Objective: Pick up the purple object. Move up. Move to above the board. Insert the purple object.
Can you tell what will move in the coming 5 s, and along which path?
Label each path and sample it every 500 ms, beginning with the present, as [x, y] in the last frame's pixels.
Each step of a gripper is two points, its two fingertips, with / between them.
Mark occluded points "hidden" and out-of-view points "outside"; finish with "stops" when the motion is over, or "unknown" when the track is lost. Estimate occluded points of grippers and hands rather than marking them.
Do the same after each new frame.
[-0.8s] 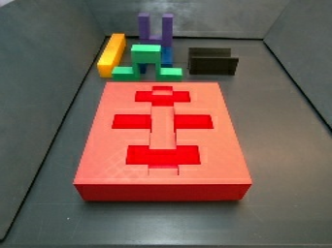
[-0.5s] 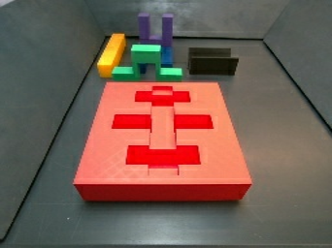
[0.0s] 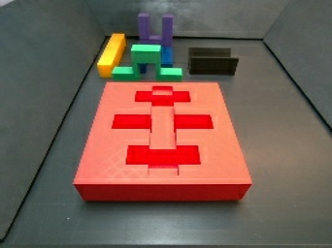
purple U-shaped block: [156, 32] [156, 32] [156, 32] [156, 32] [156, 32] [156, 32] [154, 31] [154, 31] [154, 31] [154, 27] [154, 6]
gripper: outside [190, 2]/[161, 0] [191, 2]/[163, 2] [192, 10]/[164, 9] [186, 18]/[158, 17] [180, 23]/[152, 22] [173, 23]/[160, 22] [173, 20]/[161, 20] [173, 21]/[160, 21] [171, 22]/[159, 21] outside

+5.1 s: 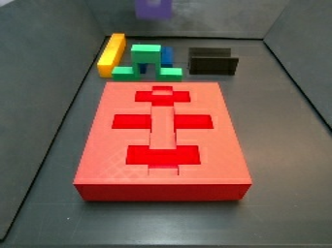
purple U-shaped block: [154, 1] hidden hidden hidden [128, 0] [139, 0] [162, 48] [174, 104] [172, 127] [166, 132] [163, 136]
gripper: outside outside outside outside outside outside [215, 23]/[178, 23] [226, 91]/[191, 91] [219, 111]/[186, 110] [208, 115]/[176, 115] [205, 117]/[174, 117]

